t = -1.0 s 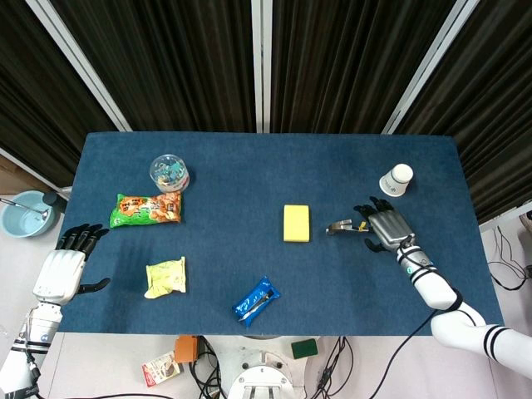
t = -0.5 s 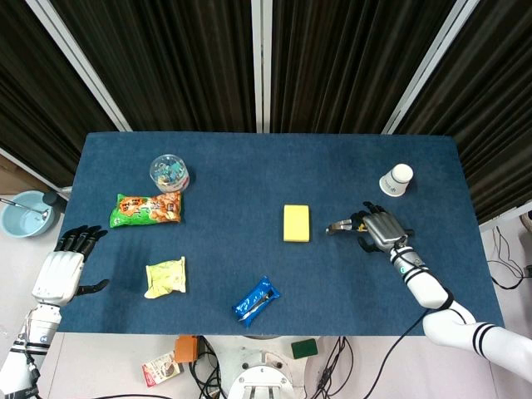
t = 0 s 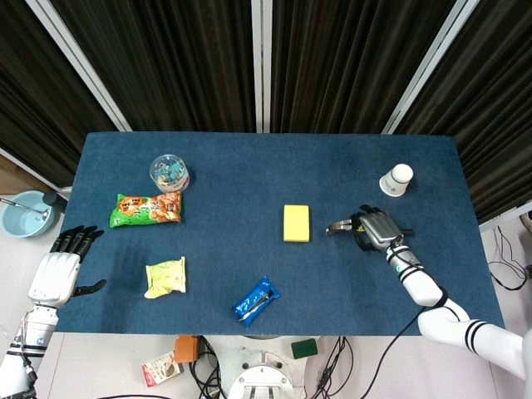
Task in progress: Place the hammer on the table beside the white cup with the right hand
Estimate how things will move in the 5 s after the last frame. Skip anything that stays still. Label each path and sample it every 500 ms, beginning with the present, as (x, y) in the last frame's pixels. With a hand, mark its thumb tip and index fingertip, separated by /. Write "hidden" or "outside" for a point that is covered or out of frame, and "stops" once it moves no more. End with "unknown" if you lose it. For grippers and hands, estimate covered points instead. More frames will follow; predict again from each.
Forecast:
claw hammer with black handle: (369, 229) (369, 229) (371, 224) (371, 224) (356, 223) (336, 223) (335, 223) (360, 212) (371, 207) (367, 200) (367, 200)
left robot hand: (105, 281)/(103, 231) (103, 281)/(100, 231) (102, 282)/(98, 233) (101, 284)/(96, 235) (101, 284)/(96, 235) (96, 286)/(91, 237) (98, 286)/(92, 237) (100, 286)/(95, 237) (101, 287)/(96, 238) (100, 286)/(95, 237) (87, 279)/(80, 229)
right robot hand: (357, 235)/(353, 223) (357, 233)/(354, 226) (356, 231)/(353, 225) (354, 229)/(351, 223) (339, 229)/(334, 223) (321, 228)/(316, 222) (321, 228)/(316, 222) (343, 215)/(339, 209) (353, 209)/(352, 203) (347, 218)/(350, 180) (402, 227)/(414, 178)

